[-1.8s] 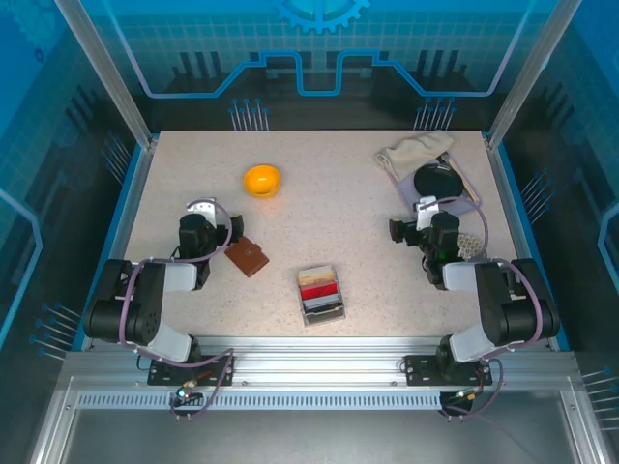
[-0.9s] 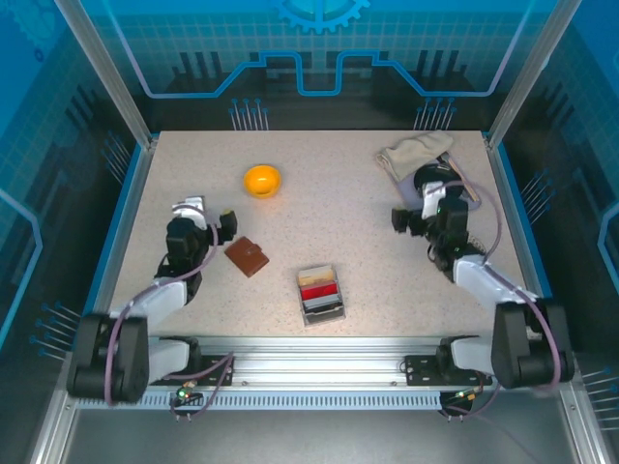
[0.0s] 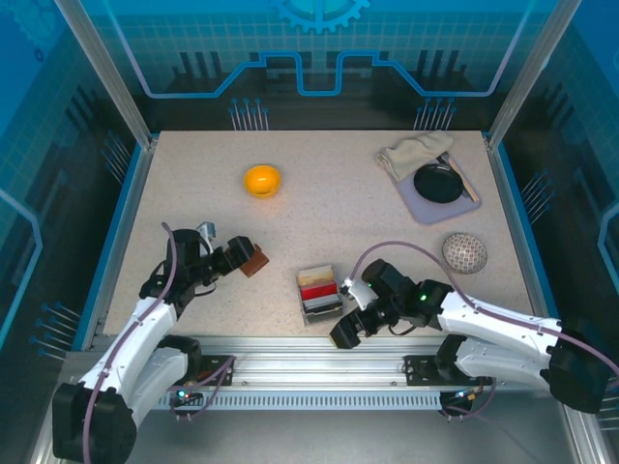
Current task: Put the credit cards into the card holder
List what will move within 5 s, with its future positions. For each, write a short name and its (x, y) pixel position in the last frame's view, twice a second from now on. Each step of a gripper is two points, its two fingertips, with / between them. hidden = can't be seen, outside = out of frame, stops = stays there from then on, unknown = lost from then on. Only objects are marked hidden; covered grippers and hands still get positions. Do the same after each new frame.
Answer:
brown leather card holder: (247, 256) (247, 256) (247, 256) (248, 257) (250, 257) (251, 258) (269, 263) (286, 269) (298, 273) (303, 277) (307, 279)
clear plastic box of cards: (320, 295) (319, 295) (315, 268) (316, 248) (317, 229) (318, 210) stops
black credit card: (323, 309) hidden hidden hidden hidden (320, 222) stops
robot's left gripper: (228, 261)/(251, 246) (232, 261)/(255, 245) (229, 259)/(254, 244) (230, 255)/(256, 239) (237, 247)/(262, 232) (252, 254)/(273, 242) (301, 264)/(321, 258) (292, 270)/(315, 263) (253, 275)/(270, 261) (261, 279)/(276, 266) (275, 279)/(289, 268)
robot's right gripper: (332, 338)/(350, 324) (300, 345)/(321, 328) (287, 310)/(311, 296) (289, 252)/(312, 245) (297, 251)/(319, 244) (311, 261)/(331, 256) (323, 261)/(343, 258) (329, 257)/(348, 255) (293, 251)/(305, 248) (296, 273)/(304, 272) (307, 277)/(315, 277)

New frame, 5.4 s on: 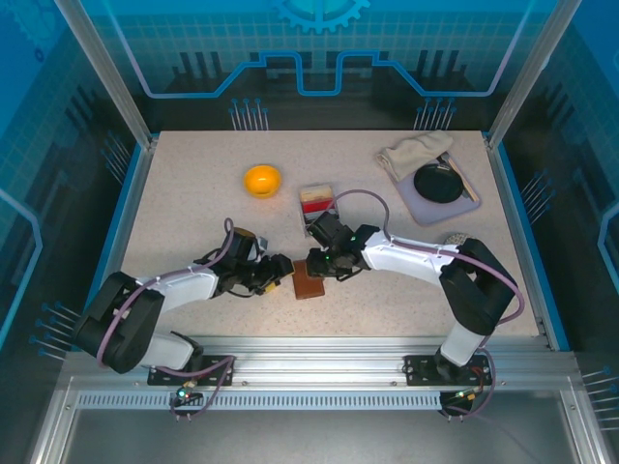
brown leather card holder: (308, 278) (309, 278) (313, 277) (313, 277) (316, 278) (320, 274) (320, 273) (320, 271) (323, 274) stops
robot's left gripper: (279, 282)/(293, 271) (294, 277)/(306, 268) (295, 273)/(307, 264) (297, 279)/(308, 272) (304, 285)/(309, 283) (309, 277)/(310, 276) (307, 279)/(308, 279) (308, 276)/(308, 275) (306, 280)/(310, 279) (285, 251)/(306, 241) (298, 204)/(317, 187)
robot's right gripper: (313, 270)/(323, 269) (322, 257)/(332, 256) (326, 258)/(331, 258) (325, 281)/(330, 281) (326, 281)/(331, 281) (317, 267)/(326, 265) (319, 275)/(329, 272) (340, 266)/(344, 265) (349, 269)/(357, 268) (349, 214)/(372, 218) (326, 201)/(345, 209)

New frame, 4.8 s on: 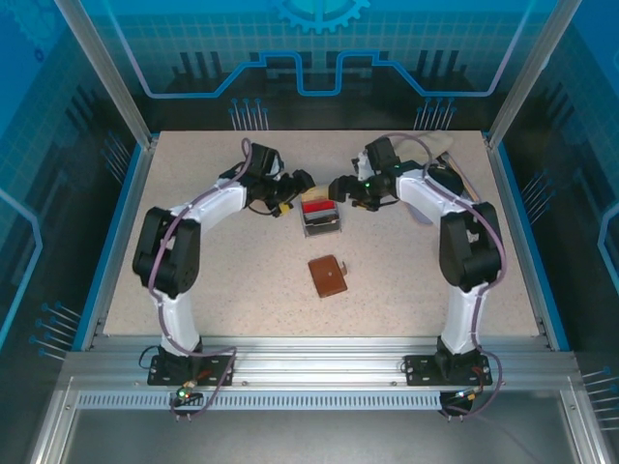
clear plastic box of cards: (319, 210) (324, 213) (340, 223) (350, 229) stops
black credit card: (321, 222) (323, 225) (333, 232) (339, 236) (339, 236) hidden (339, 236) stops
robot's left gripper: (293, 207)/(312, 190) (303, 211)/(321, 194) (340, 211)/(359, 198) (331, 205)/(354, 191) (329, 203)/(352, 189) (299, 230)/(318, 214) (284, 243)/(303, 226) stops
robot's right gripper: (331, 198)/(352, 205) (324, 207)/(340, 216) (336, 236)/(353, 246) (353, 230)/(374, 242) (359, 226)/(382, 237) (333, 225)/(346, 220) (335, 228)/(346, 221) (336, 234)/(347, 225) (340, 230)/(347, 224) stops

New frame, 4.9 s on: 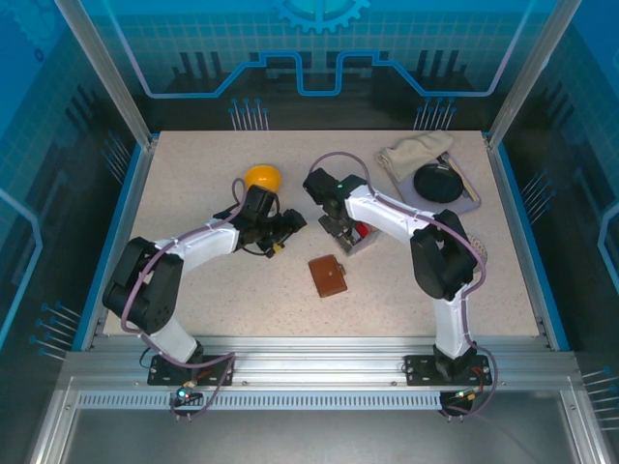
black credit card: (342, 236) (342, 236) (342, 236) (342, 230) (342, 225) (342, 208) (339, 189) (338, 186) (339, 182) (337, 215) (339, 249)
robot's left gripper: (283, 245)/(302, 227) (285, 244)/(304, 227) (286, 243)/(304, 226) (286, 243)/(305, 226) (291, 241)/(309, 224) (307, 225)/(321, 207) (325, 206)/(333, 189) (333, 186)/(333, 185) (333, 182)/(333, 181) (329, 199)/(332, 187) (290, 260)/(305, 246)
robot's right gripper: (342, 228)/(347, 223) (343, 231)/(348, 227) (345, 230)/(346, 229) (346, 230)/(346, 230) (346, 224)/(346, 224) (349, 206)/(349, 206) (349, 188)/(349, 188) (350, 188)/(350, 188) (344, 180)/(348, 186) (347, 188)/(348, 188) (333, 261)/(333, 261)

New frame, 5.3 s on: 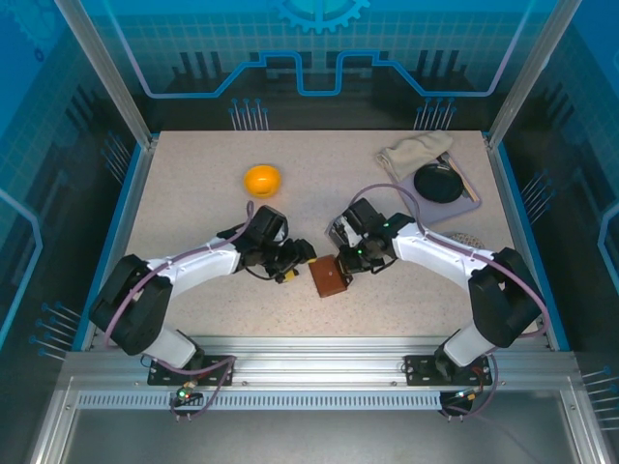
black credit card: (344, 271) (346, 274) (347, 269) (348, 264) (347, 261) (343, 259) (343, 257) (353, 260) (347, 258) (353, 269) (366, 277)
robot's left gripper: (297, 273)/(314, 260) (308, 278)/(325, 266) (320, 270)/(337, 259) (322, 268)/(341, 256) (325, 264)/(342, 252) (332, 254)/(335, 251) (321, 250)/(321, 250) (306, 256)/(306, 256) (306, 256)/(307, 255) (306, 256)/(306, 256) (304, 261)/(304, 261)
robot's right gripper: (346, 268)/(347, 268) (348, 271)/(348, 271) (351, 262)/(351, 262) (350, 263)/(350, 263) (350, 259)/(350, 259) (347, 255)/(347, 255) (349, 255)/(349, 255) (359, 260)/(360, 260) (343, 255)/(343, 255) (356, 265)/(356, 265) (370, 276)/(370, 276)

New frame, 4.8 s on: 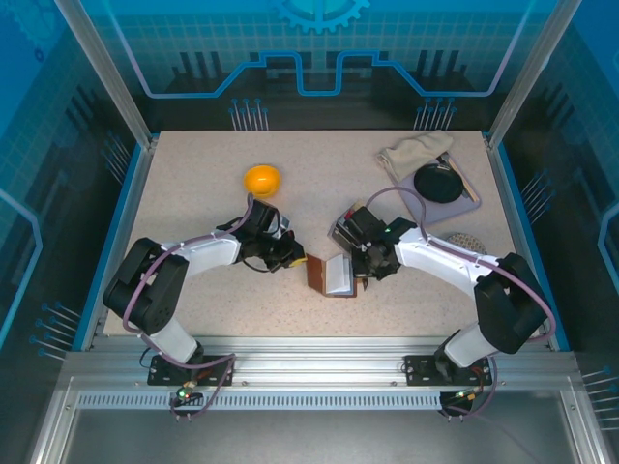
brown leather card holder: (332, 276) (333, 278) (340, 283) stops
black credit card: (363, 276) (370, 279) (372, 279) (376, 277) (378, 267) (378, 268) (372, 279) (370, 276) (368, 274) (369, 277) (368, 279)
robot's left gripper: (305, 259)/(305, 259) (302, 266)/(302, 266) (310, 271)/(310, 270) (313, 278)/(314, 278) (314, 273)/(315, 272) stops
robot's right gripper: (366, 271)/(366, 271) (376, 275)/(376, 275) (374, 274)/(374, 274) (376, 272)/(377, 272) (376, 261)/(376, 261) (373, 257)/(373, 257) (371, 278)/(371, 278) (364, 273)/(365, 273) (367, 269)/(368, 269) (372, 272)/(374, 272) (368, 275)/(369, 275)

